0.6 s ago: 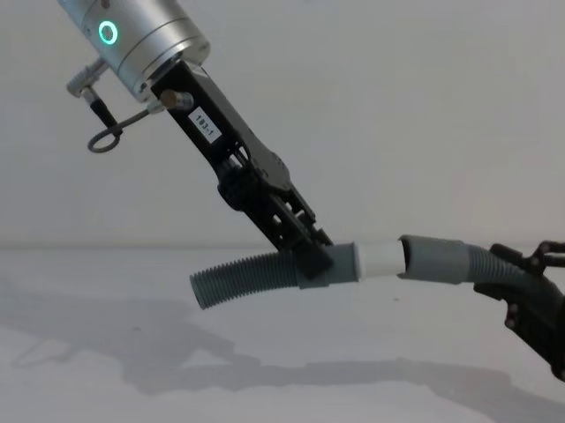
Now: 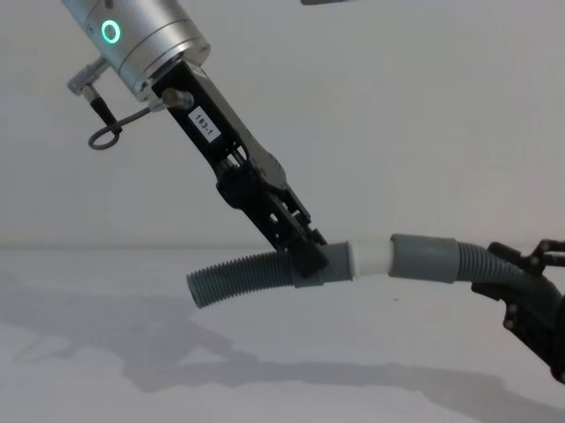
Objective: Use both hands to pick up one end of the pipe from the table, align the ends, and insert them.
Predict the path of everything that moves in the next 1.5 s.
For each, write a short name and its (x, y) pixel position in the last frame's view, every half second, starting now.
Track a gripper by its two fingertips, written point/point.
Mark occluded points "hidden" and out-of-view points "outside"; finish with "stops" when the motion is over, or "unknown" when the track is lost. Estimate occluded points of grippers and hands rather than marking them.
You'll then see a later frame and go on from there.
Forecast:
left gripper: (314, 270)/(324, 250) (314, 267)/(325, 249) (319, 271)/(330, 251) (324, 274)/(335, 253)
right gripper: (473, 287)/(491, 247) (471, 291)/(490, 249) (473, 295)/(491, 252) (475, 299)/(493, 255)

